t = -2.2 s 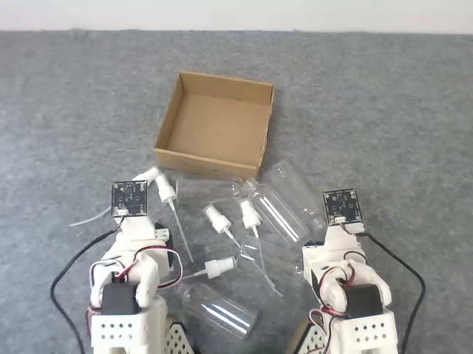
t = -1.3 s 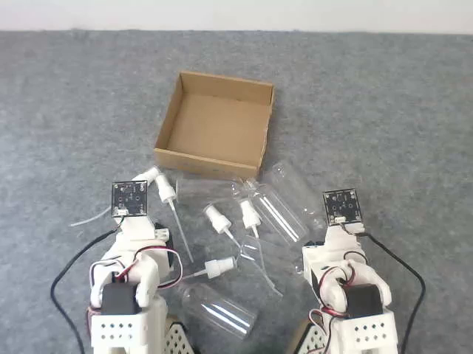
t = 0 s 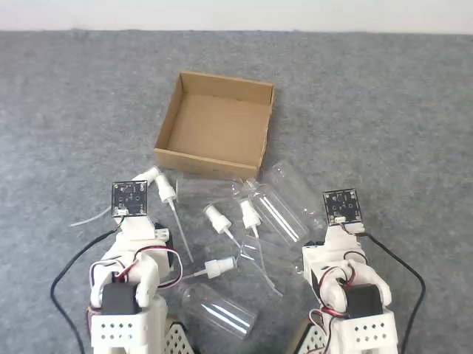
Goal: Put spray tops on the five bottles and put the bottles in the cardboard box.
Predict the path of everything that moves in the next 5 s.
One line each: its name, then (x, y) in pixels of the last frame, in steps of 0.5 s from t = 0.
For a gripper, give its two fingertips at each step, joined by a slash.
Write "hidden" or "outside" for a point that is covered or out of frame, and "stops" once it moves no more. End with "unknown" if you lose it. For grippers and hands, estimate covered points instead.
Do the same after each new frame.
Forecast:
right gripper: (311, 243)/(319, 242) (311, 243)/(319, 242) (311, 243)/(319, 242) (311, 243)/(319, 242) (313, 224)/(321, 224) (317, 204)/(325, 204) (301, 208)/(309, 206) (269, 235)/(283, 224) (237, 268)/(260, 244) (218, 296)/(245, 262) (212, 320)/(236, 279)

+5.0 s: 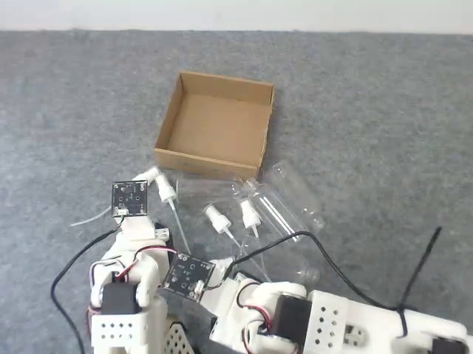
clear plastic bottle: (218, 309) (218, 309) (218, 309) (221, 310) (231, 289) (243, 262) (275, 240) (313, 218) (350, 197) (352, 203) (346, 215)
right gripper: (212, 320)/(236, 279) (217, 327)/(238, 289) (223, 328)/(241, 293) (225, 329)/(241, 297) (234, 309)/(252, 278) (245, 283)/(265, 253) (274, 261)/(298, 235) (307, 240)/(337, 219) (341, 218)/(376, 202) (344, 222)/(376, 208) (339, 234)/(370, 217)

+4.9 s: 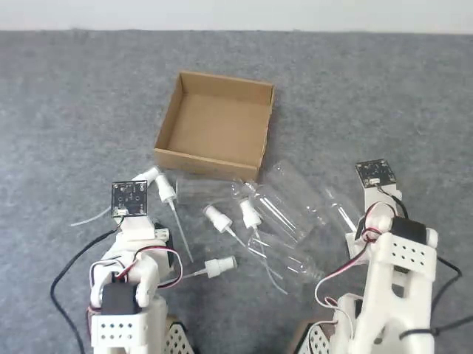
right gripper: (340, 233)/(369, 217) (336, 235)/(373, 215) (329, 228)/(368, 206) (322, 224)/(359, 197) (320, 224)/(355, 197) (326, 221)/(357, 195) (329, 221)/(356, 199) (331, 221)/(356, 201) (334, 221)/(360, 199) (321, 221)/(349, 195) (282, 217)/(314, 188)

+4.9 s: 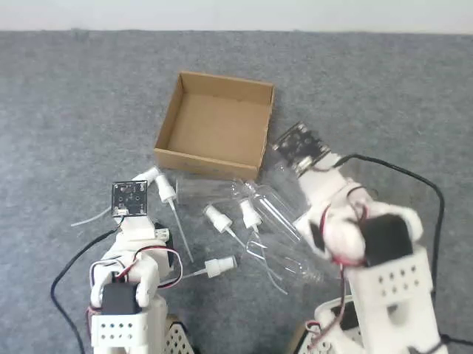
clear plastic bottle: hidden (279, 229) (271, 229) (265, 223) (262, 219) (265, 220) (266, 220) (272, 214) stops
left gripper: (150, 226)/(158, 224) (150, 226)/(158, 224) (150, 226)/(158, 224) (153, 225)/(161, 224) (150, 220)/(158, 218) (144, 207)/(152, 205) (141, 190)/(161, 188) (142, 190)/(166, 189) (144, 191)/(169, 190) stops
right gripper: (290, 218)/(322, 188) (250, 217)/(281, 188) (239, 224)/(270, 195) (234, 221)/(264, 192) (233, 220)/(263, 191) (237, 223)/(265, 194) (238, 224)/(266, 194) (244, 215)/(274, 188) stops

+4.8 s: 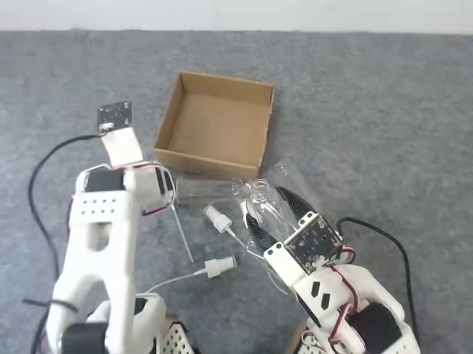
clear plastic bottle: (273, 212) (273, 212) (273, 212) (273, 212) (273, 212) (270, 210) (268, 209) (265, 206) (262, 204) (253, 204) (243, 206)
white spray top with tube: (170, 202) (170, 202) (170, 202) (162, 203) (156, 201) (148, 193) (140, 179) (127, 171) (131, 169) (132, 171) (141, 179)
left gripper: (144, 194)/(167, 189) (150, 193)/(172, 187) (155, 191)/(175, 185) (151, 188)/(166, 184) (143, 181)/(156, 177) (135, 166)/(148, 162) (122, 144)/(134, 141) (106, 136)/(118, 133) (106, 133)/(120, 130) (103, 134)/(119, 131) (112, 141)/(128, 138)
right gripper: (246, 213)/(276, 187) (246, 213)/(276, 187) (246, 213)/(276, 187) (246, 213)/(276, 187) (246, 213)/(276, 186) (243, 211)/(273, 185) (242, 210)/(271, 184) (237, 206)/(266, 181) (234, 202)/(263, 177) (227, 203)/(255, 177) (219, 206)/(244, 179)

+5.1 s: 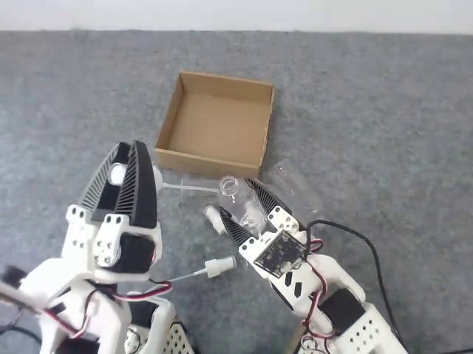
clear plastic bottle: (243, 206) (239, 210) (237, 211) (237, 211) (237, 211) (237, 213) (238, 215) (238, 217) stops
white spray top with tube: (148, 181) (154, 181) (150, 179) (155, 179) (168, 181) (180, 184) (193, 189) (206, 195) (215, 199) (220, 201) (220, 201)
left gripper: (121, 142)/(137, 140) (128, 141)/(143, 140) (122, 140)/(138, 138) (130, 141)/(146, 139) (148, 142)/(163, 141) (164, 144)/(179, 145) (181, 150)/(195, 151) (197, 155)/(211, 157) (202, 160)/(227, 166) (199, 160)/(229, 167) (189, 156)/(215, 160)
right gripper: (220, 206)/(245, 178) (214, 211)/(237, 182) (212, 213)/(234, 184) (212, 213)/(234, 184) (212, 214)/(234, 184) (212, 216)/(234, 185) (211, 218)/(233, 187) (210, 220)/(232, 188) (212, 221)/(234, 189) stops

